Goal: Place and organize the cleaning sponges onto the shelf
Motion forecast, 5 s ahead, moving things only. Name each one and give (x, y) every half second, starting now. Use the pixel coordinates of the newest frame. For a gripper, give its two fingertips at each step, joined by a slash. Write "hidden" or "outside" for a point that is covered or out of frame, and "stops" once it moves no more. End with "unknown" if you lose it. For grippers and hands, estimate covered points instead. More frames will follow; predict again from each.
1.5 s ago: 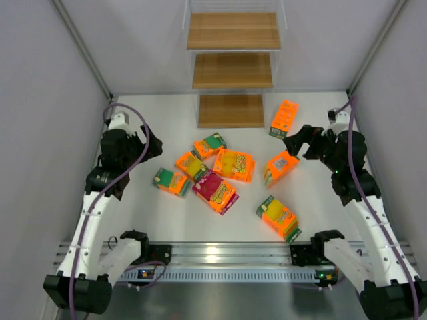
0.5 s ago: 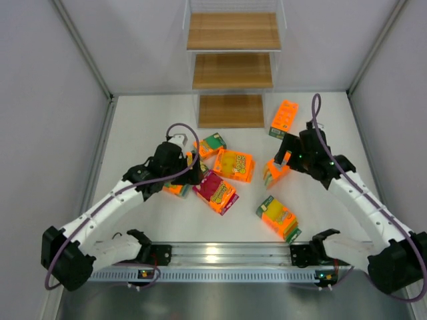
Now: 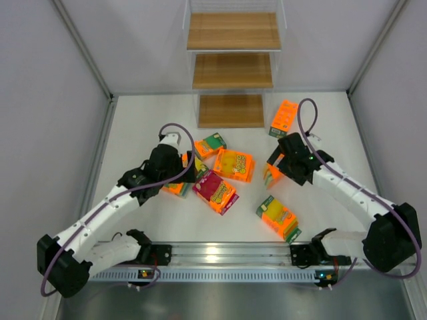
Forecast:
orange multicolor sponge pack: (281, 168) (280, 167) (280, 165) (266, 145) (230, 58) (220, 32) (212, 16) (211, 16) (220, 18) (227, 17) (231, 15)
robot's left gripper: (174, 172)/(197, 172) (172, 174)/(194, 174) (172, 174)/(194, 174) (192, 153)/(213, 156) (178, 132)/(201, 131) (168, 139)/(191, 136) (173, 142)/(196, 141) (174, 142)/(197, 142) (176, 140)/(199, 141) (183, 127)/(206, 129) (188, 55)/(211, 63)
robot's right gripper: (272, 163)/(292, 176) (270, 161)/(289, 174) (271, 162)/(282, 170) (262, 144)/(273, 150) (228, 60)/(238, 59) (213, 24)/(219, 23) (212, 13)/(220, 10) (205, 20)/(215, 16) (206, 20)/(223, 16) (218, 15)/(236, 17) (216, 22)/(231, 22)

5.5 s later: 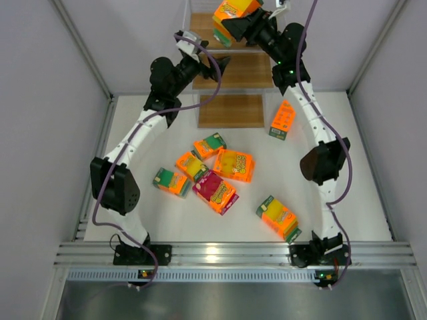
orange multicolor sponge pack: (236, 15) (233, 15) (232, 14) (213, 8) (209, 9) (216, 21) (216, 23) (216, 23) (216, 23) (212, 23) (204, 21)
robot's left gripper: (209, 41)/(230, 56) (208, 23)/(231, 39) (214, 26)/(233, 37) (202, 20)/(223, 25) (198, 22)/(218, 23) (199, 23)/(226, 25) (197, 16)/(225, 20) (136, 41)/(164, 38) (145, 71)/(171, 68) (145, 72)/(170, 70) (147, 73)/(172, 72)
robot's right gripper: (224, 20)/(233, 22) (222, 24)/(228, 25) (222, 24)/(227, 25) (223, 24)/(232, 26) (239, 18)/(253, 16) (244, 21)/(261, 18) (237, 24)/(253, 26) (231, 23)/(234, 23) (235, 26)/(235, 26) (225, 28)/(225, 28) (213, 29)/(234, 25)

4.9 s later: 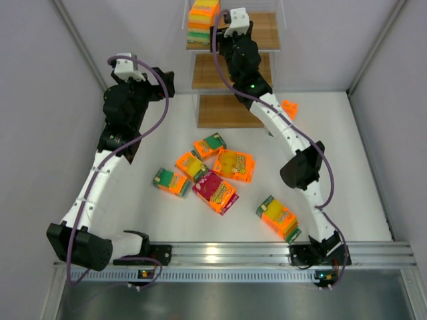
orange multicolor sponge pack: (279, 219) (279, 219) (279, 219) (279, 219) (279, 219) (280, 217) (281, 216) (279, 216) (279, 216) (275, 210) (273, 187)
robot's left gripper: (147, 73)/(172, 72) (149, 74)/(174, 72) (170, 116)/(190, 113) (194, 164)/(212, 162) (193, 166)/(211, 164) (190, 166)/(209, 166) (189, 167)/(208, 167) (187, 168)/(206, 169) stops
robot's right gripper: (213, 28)/(233, 25) (224, 24)/(255, 16) (257, 130)/(284, 122) (263, 193)/(284, 186) (257, 207)/(278, 197) (255, 214)/(274, 202) (255, 204)/(276, 196) (253, 198)/(276, 191) (260, 207)/(283, 200) (263, 196)/(280, 195) (259, 169)/(282, 172)

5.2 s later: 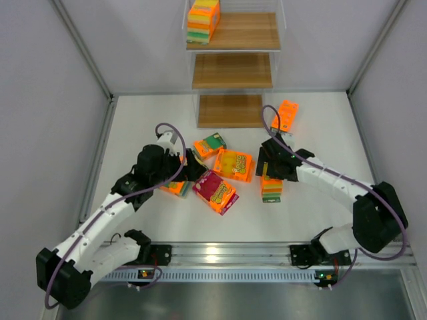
orange multicolor sponge pack: (272, 179) (268, 178) (261, 151) (248, 67) (242, 18) (236, 17) (235, 17) (235, 17) (234, 20) stops
robot's left gripper: (187, 169)/(206, 169) (184, 166)/(204, 168) (179, 164)/(199, 164) (170, 159)/(192, 157) (165, 155)/(188, 154) stops
robot's right gripper: (261, 173)/(284, 177) (258, 183)/(281, 185) (254, 169)/(270, 170) (228, 42)/(249, 41) (232, 15)/(252, 15) (226, 14)/(245, 14) (226, 15)/(246, 14) (226, 17)/(246, 16) (221, 23)/(249, 21) (219, 25)/(247, 22) (221, 29)/(244, 26)

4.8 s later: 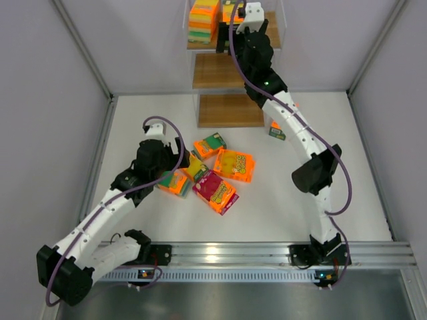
robot's left gripper: (166, 155)/(189, 153) (164, 154)/(187, 153) (164, 153)/(187, 152) (155, 153)/(177, 146) (148, 183)/(166, 168) (146, 187)/(163, 171) (129, 189)/(144, 171) stops
robot's right gripper: (220, 30)/(245, 27) (218, 25)/(241, 22) (214, 28)/(240, 25) (232, 23)/(264, 18) (231, 152)/(250, 140) (205, 189)/(219, 173) (172, 172)/(189, 156) (220, 144)/(242, 141) (273, 130)/(293, 140) (283, 95)/(300, 107) (279, 100)/(297, 110)

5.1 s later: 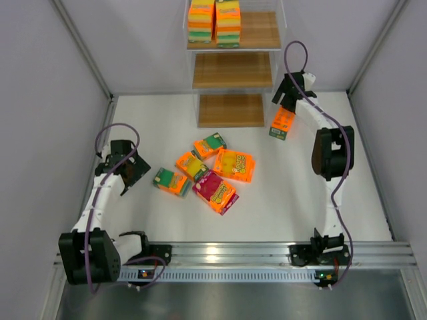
orange sponge pack with green end: (284, 119) (293, 121) (303, 122) (299, 130) (284, 142) (285, 143) (284, 142) (281, 141) (278, 143) (273, 145) (258, 150)
robot's left gripper: (128, 188)/(145, 171) (129, 186)/(146, 170) (132, 183)/(149, 167) (182, 153)/(200, 155) (242, 151)/(261, 160) (254, 153)/(273, 162) (259, 157)/(278, 166) (261, 146)/(278, 154) (260, 143)/(277, 152) (263, 146)/(274, 155) (247, 147)/(253, 160)
robot's right gripper: (279, 103)/(297, 112) (279, 113)/(297, 120) (292, 127)/(307, 131) (296, 126)/(311, 131) (278, 130)/(290, 141) (283, 130)/(294, 141) (281, 127)/(292, 138) (276, 129)/(288, 139) (270, 130)/(282, 139) (265, 132)/(283, 142) (298, 120)/(315, 130)

